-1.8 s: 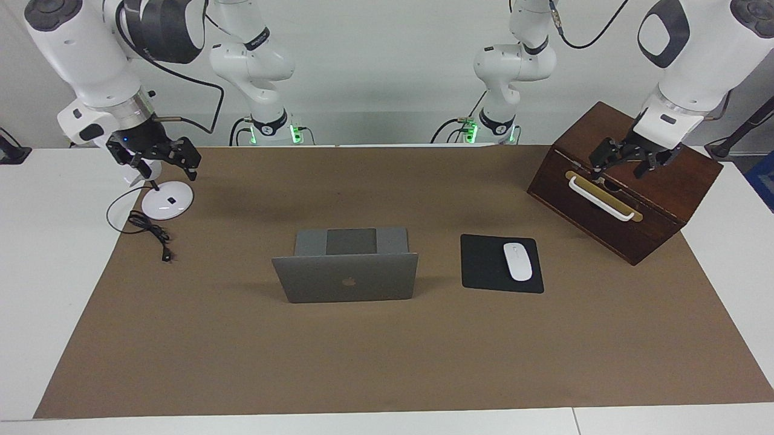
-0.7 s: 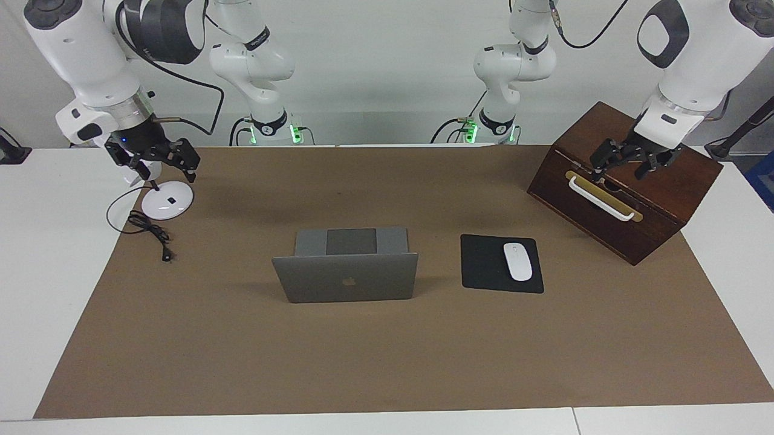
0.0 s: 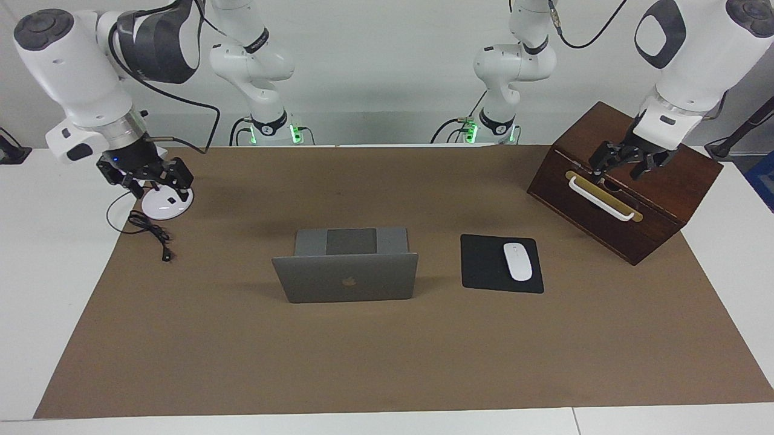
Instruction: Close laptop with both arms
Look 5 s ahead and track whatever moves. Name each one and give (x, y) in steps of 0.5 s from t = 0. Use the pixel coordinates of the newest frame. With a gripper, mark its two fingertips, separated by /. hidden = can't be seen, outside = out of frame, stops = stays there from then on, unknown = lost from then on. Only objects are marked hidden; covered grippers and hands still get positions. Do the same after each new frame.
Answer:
robot's left gripper: (597, 178)/(634, 175) (613, 182)/(618, 182) (604, 187)/(604, 187) (570, 196)/(571, 196) (524, 209)/(524, 209) (484, 206)/(485, 206) (451, 203)/(451, 203) (426, 208)/(427, 208) (412, 214)/(412, 214) (407, 223)/(408, 223) (402, 235)/(402, 235)
robot's right gripper: (142, 195)/(184, 198) (128, 227)/(173, 229) (133, 270)/(175, 270) (163, 284)/(180, 284) (192, 282)/(193, 282) (237, 277)/(237, 277) (267, 270)/(267, 270) (276, 268)/(277, 268) (298, 263)/(298, 263) (321, 260)/(321, 260) (315, 268)/(316, 269)

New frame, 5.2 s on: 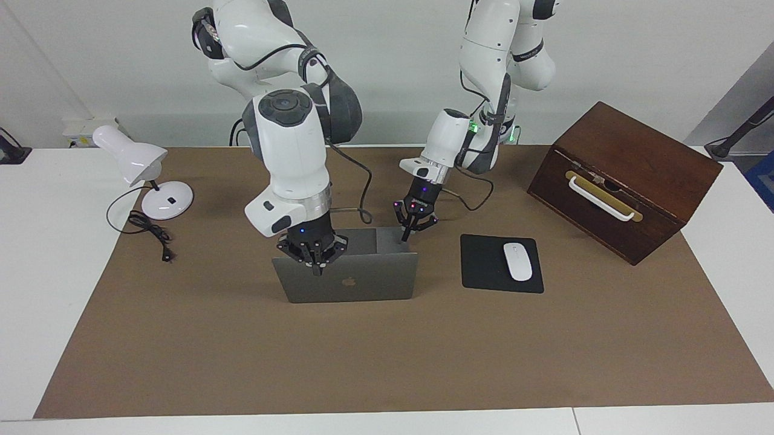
robot's right gripper: (317, 272)/(317, 272) (319, 277)/(319, 277) (321, 276)/(322, 276) (331, 262)/(332, 262) (336, 251)/(337, 251) (338, 252)/(338, 252) (338, 256)/(339, 256) stops

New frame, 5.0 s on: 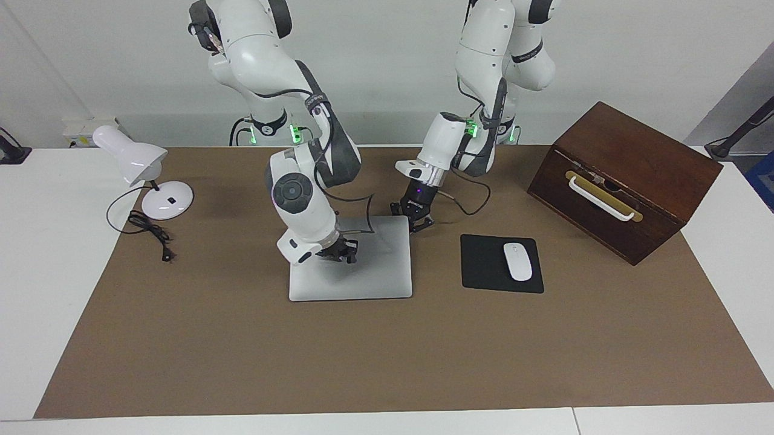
robot's left gripper: (400, 242)/(401, 242) (400, 242)/(401, 242) (401, 242)/(401, 243) (402, 243)/(402, 243) (407, 236)/(407, 236) (413, 219)/(413, 219) (442, 192)/(442, 192) (479, 165)/(479, 166) (528, 153)/(528, 154) (561, 148)/(584, 150) (579, 145)/(617, 146)
robot's right gripper: (338, 259)/(339, 259) (334, 251)/(335, 251) (243, 221)/(244, 221) (168, 208)/(191, 206) (139, 196)/(181, 194) stops

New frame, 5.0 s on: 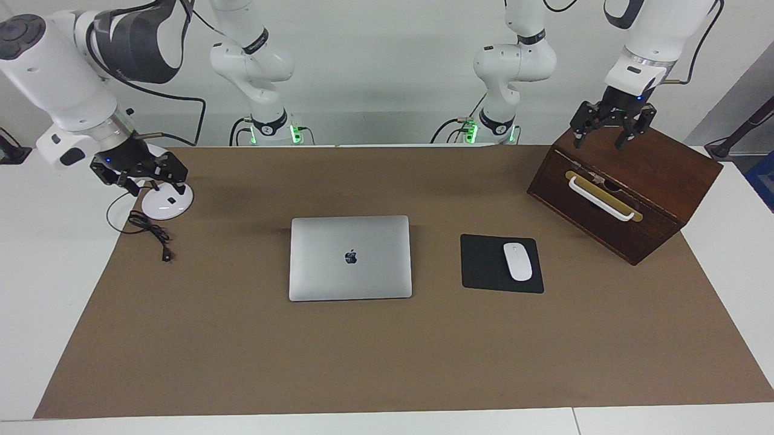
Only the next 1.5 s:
robot's left gripper: (579, 145)/(617, 146) (598, 150)/(638, 149) (597, 171)/(637, 171) (593, 177)/(632, 175)

